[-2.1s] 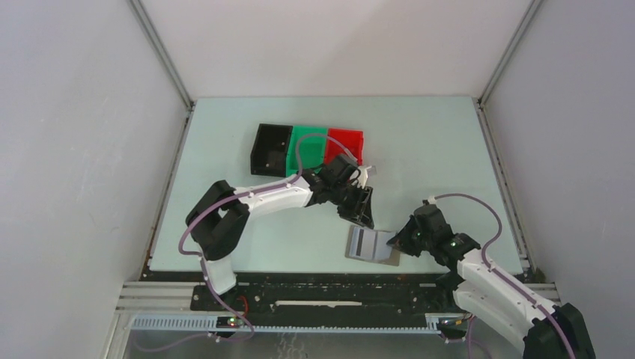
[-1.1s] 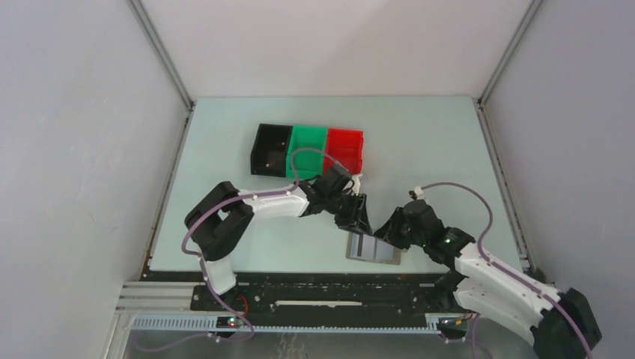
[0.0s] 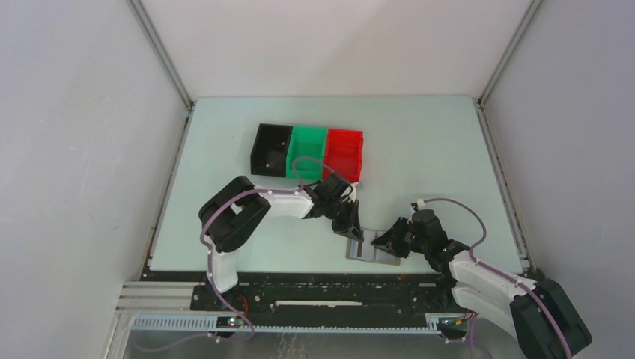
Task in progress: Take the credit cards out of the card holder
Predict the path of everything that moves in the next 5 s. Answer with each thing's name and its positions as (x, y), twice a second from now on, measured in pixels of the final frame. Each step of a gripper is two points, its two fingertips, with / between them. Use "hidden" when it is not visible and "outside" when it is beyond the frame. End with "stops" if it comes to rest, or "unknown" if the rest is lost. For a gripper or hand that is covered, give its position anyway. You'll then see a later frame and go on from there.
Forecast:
silver card with black stripe: (367, 244) (367, 244) (366, 243) (367, 243) (368, 243) (371, 242) (372, 242) (373, 242) (378, 241) (382, 241) (387, 244)
robot's right gripper: (373, 242)/(375, 244) (372, 242)/(374, 244) (374, 242)/(374, 242) (377, 243)/(377, 244) (376, 243)/(377, 244) (375, 242)/(376, 243) (375, 242)/(377, 243) (376, 241)/(376, 241) (383, 241)/(383, 241) (388, 243)/(388, 243) (392, 243)/(392, 243)

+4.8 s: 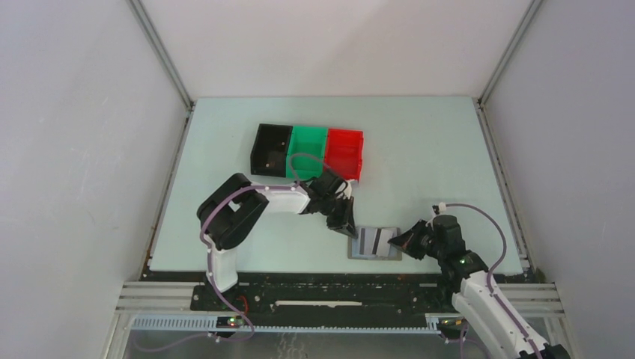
silver card with black stripe: (385, 242) (385, 239) (377, 226) (363, 219) (363, 215) (349, 204) hidden hidden (303, 150) (307, 153) (311, 157)
robot's left gripper: (357, 236)/(357, 236) (347, 231)/(351, 231) (361, 217)/(369, 215) (368, 212)/(369, 212) (365, 213)/(367, 211) (354, 203)/(354, 203) (301, 140)/(301, 140) (296, 135)/(296, 135) (303, 145)/(303, 145) (305, 148)/(307, 148) (309, 142)/(312, 142)
robot's right gripper: (390, 242)/(390, 242) (392, 237)/(392, 237) (382, 223)/(382, 223) (368, 216)/(368, 216) (370, 213)/(370, 213) (376, 211)/(381, 217) (385, 211)/(392, 218) (386, 214)/(393, 221) stops

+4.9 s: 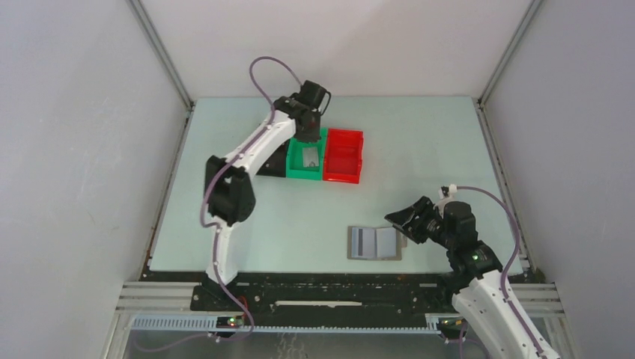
robot's left gripper: (310, 141)/(313, 141) (328, 186)/(331, 186) (362, 221)/(365, 220) (360, 232)/(364, 231) (351, 240)/(356, 239) (351, 241)/(355, 240) (357, 240)/(358, 239) (366, 237)/(367, 236) (375, 234)/(376, 234) (378, 238)/(380, 237) (361, 235)/(366, 234)
robot's right gripper: (386, 217)/(393, 224) (368, 223)/(376, 228) (371, 236)/(377, 239) (370, 239)/(370, 239) (378, 235)/(378, 235) (389, 239)/(389, 239) (386, 238)/(386, 238) (386, 238)/(389, 241) (382, 239)/(386, 242) (384, 238)/(390, 242) (388, 241)/(394, 245)

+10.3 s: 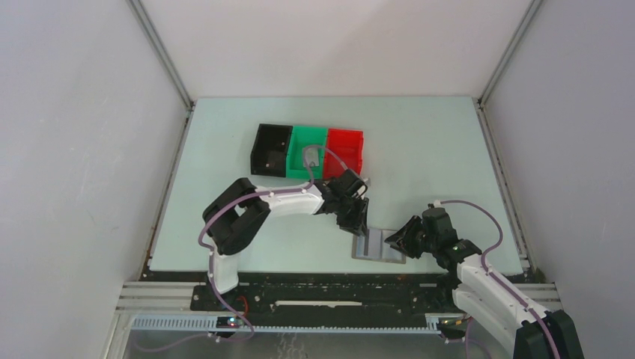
robot's left gripper: (361, 234)/(367, 235) (363, 232)/(368, 233) (357, 233)/(364, 234) (362, 236)/(369, 237) (365, 238)/(371, 239) (376, 237)/(382, 238) (384, 236)/(389, 236) (389, 242)/(394, 242) (397, 240)/(402, 240) (392, 236)/(397, 236) (392, 237)/(397, 236)
robot's right gripper: (387, 240)/(391, 244) (386, 240)/(391, 244) (386, 240)/(391, 244) (386, 240)/(391, 244) (386, 240)/(391, 244) (387, 241)/(391, 245) (394, 241)/(399, 245) (399, 240)/(403, 245) (400, 238)/(405, 243) (405, 241)/(409, 246) (409, 231)/(414, 236)

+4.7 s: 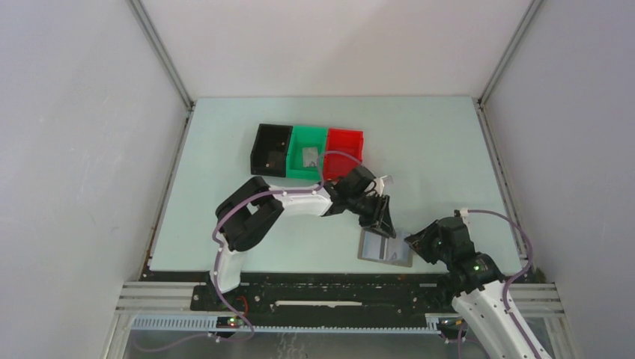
grey printed card: (396, 249) (396, 249) (397, 249) (397, 249) (397, 249) (395, 248) (393, 248) (380, 235) (357, 211) (333, 185) (308, 155)
robot's left gripper: (391, 236)/(395, 236) (392, 236)/(397, 236) (391, 240)/(396, 240) (386, 246)/(392, 245) (386, 247)/(391, 246) (385, 248)/(391, 246) (386, 247)/(389, 246) (384, 243)/(384, 243) (365, 219)/(365, 219) (307, 156)/(307, 156) (300, 146)/(300, 146)

